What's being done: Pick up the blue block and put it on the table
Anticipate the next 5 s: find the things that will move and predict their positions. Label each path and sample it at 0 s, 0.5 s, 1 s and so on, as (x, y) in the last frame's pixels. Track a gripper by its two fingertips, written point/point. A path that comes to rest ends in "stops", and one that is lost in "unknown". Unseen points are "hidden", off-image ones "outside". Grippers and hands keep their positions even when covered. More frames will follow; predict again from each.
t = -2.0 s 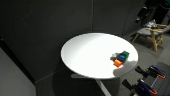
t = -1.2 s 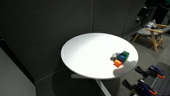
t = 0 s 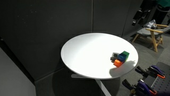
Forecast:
gripper: (139, 24)/(134, 26) (135, 26)/(130, 28) (131, 29)/(129, 32) (129, 31)/(129, 35) (129, 34)/(131, 38) (129, 34)/(132, 38) (129, 34)/(131, 39) (126, 35)/(130, 40) (124, 35)/(129, 40) (123, 37)/(129, 42) (121, 40)/(127, 44)

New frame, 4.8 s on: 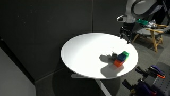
gripper: (122, 39)/(128, 43) (120, 41)/(127, 46) (121, 43)/(129, 48) (121, 44)/(129, 49) (120, 46)/(128, 51) (119, 48)/(127, 53) (120, 49)/(128, 53) (120, 50)/(128, 54) (119, 50)/(127, 55) stops

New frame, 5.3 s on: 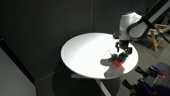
blue block: (122, 57) (122, 57) (122, 57) (122, 58) (122, 57) (121, 56) (120, 55) (119, 54) (118, 54) (116, 55) (114, 55)
gripper: (119, 52)/(127, 56) (119, 53)/(127, 57) (119, 54)/(127, 58) (120, 56)/(125, 58) (120, 55)/(125, 58) (119, 54)/(124, 57) (119, 53)/(123, 56) (118, 51)/(121, 55) (117, 50)/(119, 54) (117, 50)/(117, 54) (114, 52)/(114, 55)

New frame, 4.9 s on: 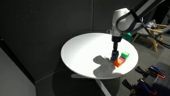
blue block: (115, 55) (113, 56) (111, 56) (107, 57) (103, 59) (101, 59) stops
gripper: (115, 51)/(115, 54) (113, 52)/(112, 55) (110, 53)/(109, 56) (109, 53)/(108, 56) (110, 52)/(108, 57) (110, 52)/(109, 56) (112, 51)/(110, 55) (114, 50)/(113, 55) (115, 50)/(113, 55) (115, 50)/(113, 55) (115, 48)/(113, 54)

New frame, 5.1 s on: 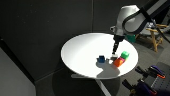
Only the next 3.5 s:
gripper: (115, 48)/(114, 53) (118, 48)/(116, 53) (122, 46)/(119, 51) (127, 44)/(125, 49) (132, 43)/(129, 47) (135, 39)/(131, 42) (136, 35)/(132, 38) (136, 35)/(132, 38)

